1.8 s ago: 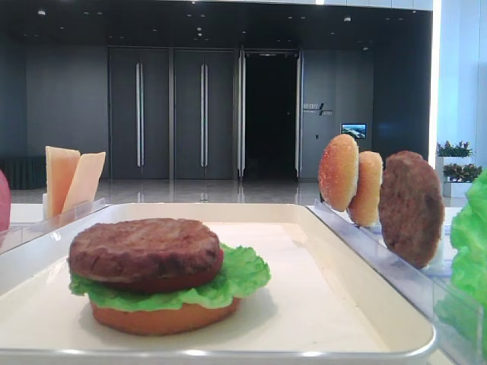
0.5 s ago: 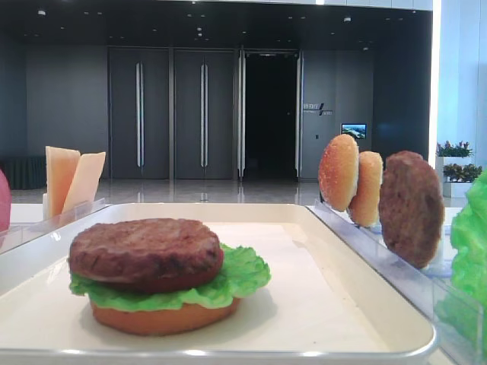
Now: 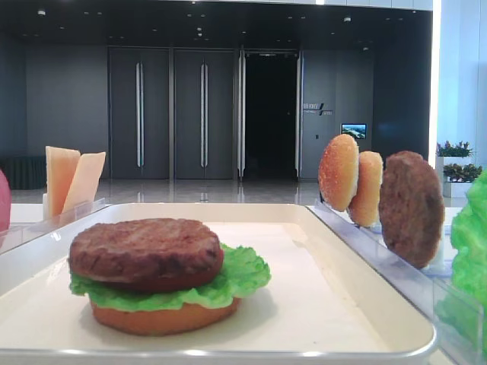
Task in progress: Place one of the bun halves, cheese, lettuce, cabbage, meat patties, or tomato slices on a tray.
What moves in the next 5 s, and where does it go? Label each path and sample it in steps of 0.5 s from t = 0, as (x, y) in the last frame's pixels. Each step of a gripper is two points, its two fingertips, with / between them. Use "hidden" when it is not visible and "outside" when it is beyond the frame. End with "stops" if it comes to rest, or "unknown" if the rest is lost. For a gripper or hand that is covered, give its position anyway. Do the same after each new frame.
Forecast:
black two-finger gripper: outside outside outside outside outside outside outside outside outside (60, 132)/(110, 129) (68, 148)/(117, 145)

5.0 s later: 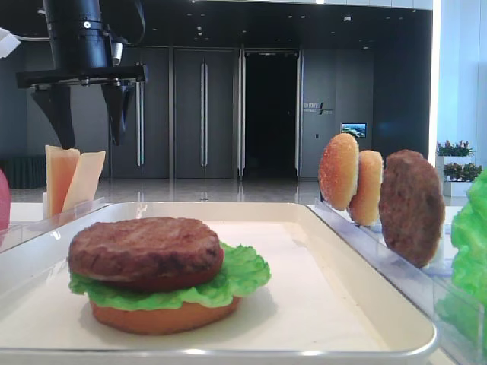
pale orange cheese slice: (82, 187) (82, 187) (82, 187) (94, 172) (139, 102) (137, 106) (125, 126) (115, 146) (131, 143) (137, 157) (137, 179)
black two-finger gripper: (68, 148)/(117, 145) (66, 166)/(114, 165) (69, 172)/(93, 171) (89, 153)/(100, 155) (129, 80)/(138, 82) (119, 80)/(133, 80) (99, 96)/(117, 94) (80, 111)/(103, 107) (97, 109)/(120, 106) (102, 123)/(126, 120) (99, 144)/(125, 141)

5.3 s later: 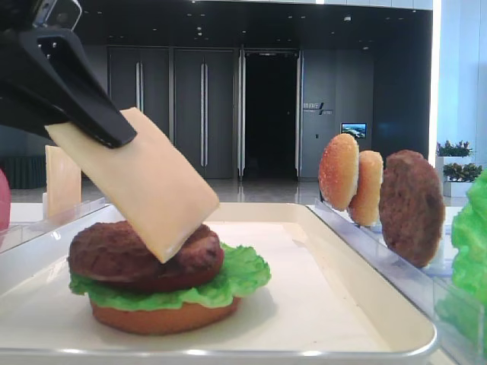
pale orange cheese slice: (135, 180) (137, 178) (135, 179) (127, 197) (119, 216) (113, 231) stops
black two-finger gripper: (98, 145)/(124, 142) (99, 143)/(125, 140) (98, 146)/(124, 144) (70, 177)/(115, 151) (41, 207)/(106, 158) (15, 217)/(93, 152) (1, 147)/(65, 99) (0, 108)/(23, 65) outside outside outside

